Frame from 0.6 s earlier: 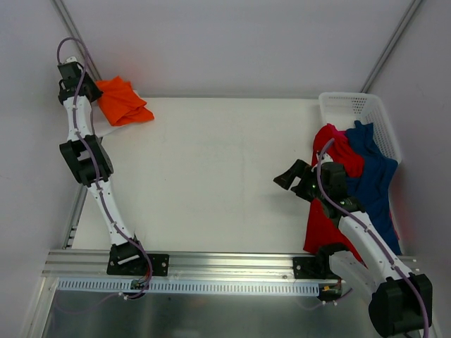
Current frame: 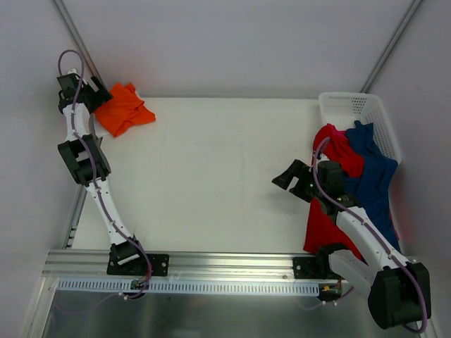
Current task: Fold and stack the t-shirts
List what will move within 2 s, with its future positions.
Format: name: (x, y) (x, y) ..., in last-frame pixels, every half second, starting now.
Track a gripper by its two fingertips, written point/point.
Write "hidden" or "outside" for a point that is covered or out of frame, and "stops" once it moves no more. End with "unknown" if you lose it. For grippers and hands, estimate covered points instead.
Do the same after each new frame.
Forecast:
robot's left gripper: (95, 109)/(111, 97) (94, 125)/(112, 111) (78, 112)/(101, 95) (82, 121)/(110, 106) (88, 129)/(115, 116)
robot's right gripper: (273, 180)/(290, 189) (281, 179)/(300, 186) (295, 190)/(314, 195) (291, 202)/(311, 208) (297, 197)/(320, 202)

